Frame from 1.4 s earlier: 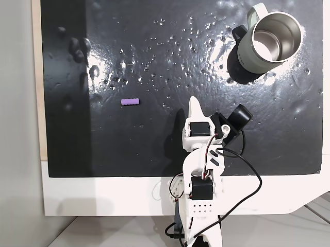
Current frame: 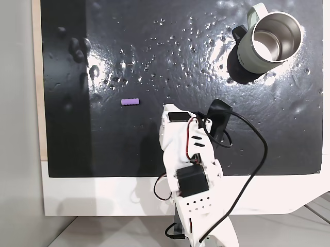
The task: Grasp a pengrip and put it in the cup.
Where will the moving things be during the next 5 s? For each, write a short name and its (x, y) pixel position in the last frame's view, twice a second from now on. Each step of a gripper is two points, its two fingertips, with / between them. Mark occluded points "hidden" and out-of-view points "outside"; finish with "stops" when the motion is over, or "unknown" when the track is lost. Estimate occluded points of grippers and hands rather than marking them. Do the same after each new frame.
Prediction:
purple pen grip: (130, 102) (130, 102) hidden hidden hidden hidden hidden (176, 84) (234, 68) (281, 48) (272, 48)
gripper: (169, 108)/(169, 108) (149, 111)/(152, 101) (141, 104)/(148, 81) (133, 106)/(138, 85) (134, 111)/(138, 94) (133, 108)/(134, 108) (126, 99)/(126, 98) (162, 89)/(162, 88) (255, 80)/(255, 79) (285, 48)/(286, 47) (280, 50)/(290, 31)

